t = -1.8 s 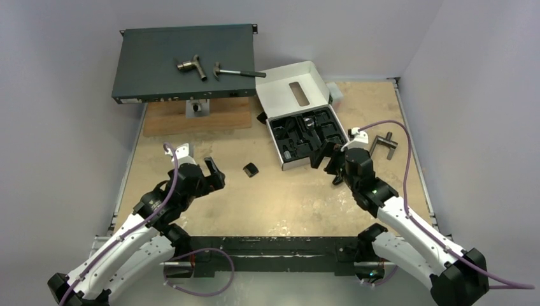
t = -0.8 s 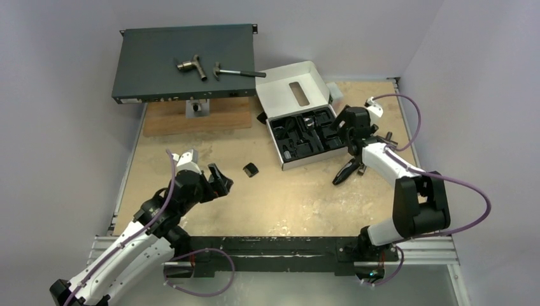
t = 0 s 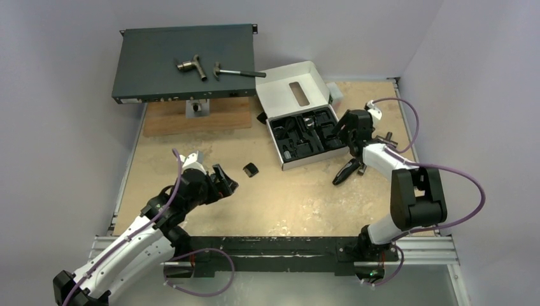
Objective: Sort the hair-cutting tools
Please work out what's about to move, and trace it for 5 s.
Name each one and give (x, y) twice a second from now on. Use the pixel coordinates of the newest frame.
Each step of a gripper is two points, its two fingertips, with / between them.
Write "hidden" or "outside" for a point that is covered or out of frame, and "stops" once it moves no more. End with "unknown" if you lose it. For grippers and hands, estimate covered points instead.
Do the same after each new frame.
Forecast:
open white box with black tray: (301, 116) (298, 115) (291, 114) (289, 114) (289, 114) (289, 114) (290, 114) (293, 125) stops
robot's right gripper: (336, 128)/(350, 137) (333, 137)/(346, 146) (318, 150)/(330, 157) (315, 149)/(331, 157) (302, 142)/(318, 145) (292, 144)/(303, 144) (287, 152)/(299, 152) (294, 163)/(307, 163) (315, 149)/(335, 154) (345, 163)/(362, 174) (345, 166)/(360, 178)

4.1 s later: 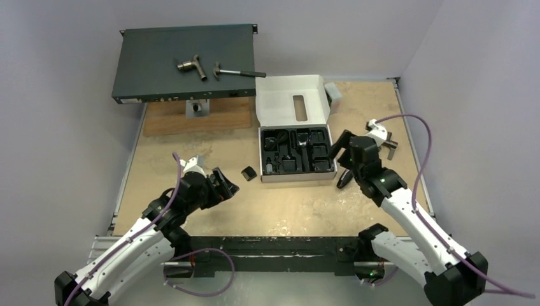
black and silver hair clipper: (348, 175) (348, 175) (348, 175) (348, 175) (334, 170) (319, 166) (306, 163) (297, 170) (289, 177) stops
robot's left gripper: (219, 196)/(237, 188) (219, 196)/(237, 188) (219, 196)/(237, 188) (220, 196)/(238, 188) (220, 196)/(238, 188) (232, 186)/(248, 181) (251, 178)/(263, 180) (259, 165)/(271, 168) (276, 162)/(289, 168) (284, 160)/(291, 163) (285, 159)/(293, 163)
robot's right gripper: (332, 147)/(351, 155) (344, 165)/(361, 176) (346, 167)/(360, 178) (345, 169)/(353, 175) (349, 165)/(357, 171) (323, 150)/(330, 150) (301, 167)/(305, 163) (290, 182)/(293, 177) (285, 184)/(288, 179) stops

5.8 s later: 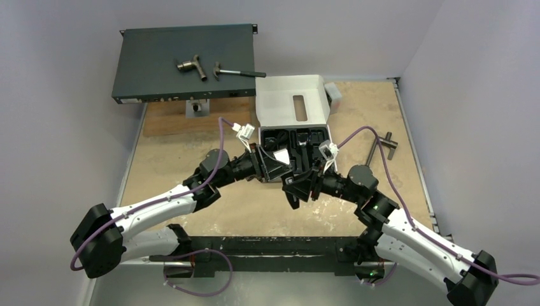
black and silver hair clipper: (288, 179) (284, 181) (283, 169) (285, 167) (289, 169) (292, 171) (297, 168) (302, 159) (306, 152) stops
robot's left gripper: (288, 165)/(292, 167) (283, 168)/(289, 169) (281, 154)/(288, 154) (282, 155)/(289, 154) (281, 154)/(289, 154) (279, 153)/(291, 152) (239, 142)/(259, 136) (220, 191)/(239, 185) (219, 195)/(238, 188) stops
robot's right gripper: (284, 185)/(287, 180) (287, 174)/(300, 164) (288, 178)/(305, 168) (282, 172)/(298, 165) (279, 170)/(287, 166) (281, 170)/(289, 166) (294, 168)/(303, 165) (303, 148)/(312, 147) stops

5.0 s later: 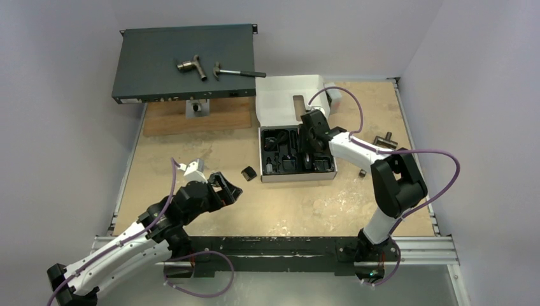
robot's left gripper: (221, 197)/(240, 190) (222, 197)/(242, 190) (223, 198)/(243, 191) (224, 198)/(244, 191) (224, 198)/(244, 190) (219, 193)/(240, 185) (206, 194)/(227, 182) (204, 185)/(225, 171) (224, 175)/(244, 161) (230, 170)/(250, 161) (234, 175)/(251, 169)
robot's right gripper: (302, 148)/(311, 148) (300, 145)/(314, 145) (305, 137)/(309, 137) (309, 141)/(310, 142) (311, 130)/(315, 130) (320, 148)/(332, 151) (317, 152)/(328, 155) (312, 158)/(323, 160) stops

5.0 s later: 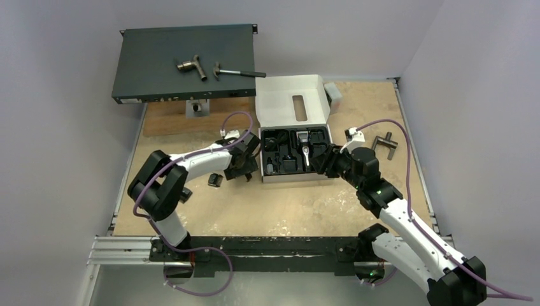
black comb guard: (247, 175) (241, 183) (239, 191) (235, 193) (246, 180) (249, 176) (247, 180) (246, 184) (248, 185) stops
robot's left gripper: (234, 176)/(251, 170) (234, 182)/(246, 177) (235, 188)/(242, 185) (235, 187)/(236, 187) (244, 174)/(245, 174) (245, 173)/(245, 173) (246, 173)/(246, 173) (245, 179)/(245, 179) (248, 179)/(248, 179) (247, 181)/(247, 181) (246, 184)/(246, 184)
robot's right gripper: (311, 159)/(320, 160) (311, 159)/(321, 160) (311, 161)/(321, 161) (304, 166)/(312, 165) (280, 186)/(287, 175) (274, 191)/(285, 163) (252, 208)/(267, 175) (248, 201)/(265, 168) (240, 206)/(253, 174) stops

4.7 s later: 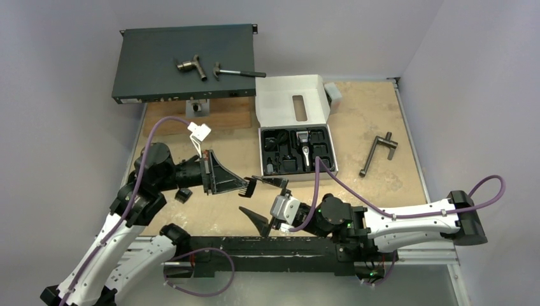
robot's left gripper: (246, 182)/(247, 182) (245, 184)/(245, 185) (244, 185)/(245, 187) (231, 172)/(239, 176) (225, 178)/(238, 175) (227, 189)/(239, 183) (226, 190)/(239, 184) (226, 191)/(239, 185) (226, 192)/(239, 185) (233, 180)/(246, 176) (244, 176)/(252, 177)
robot's right gripper: (239, 205)/(251, 176) (239, 199)/(248, 178) (240, 197)/(247, 180) (250, 177)/(260, 164) (286, 155)/(298, 153) (285, 165)/(296, 164) (286, 164)/(298, 163) (285, 161)/(297, 160) (285, 159)/(297, 158) (257, 191)/(265, 178) (262, 201)/(268, 186)

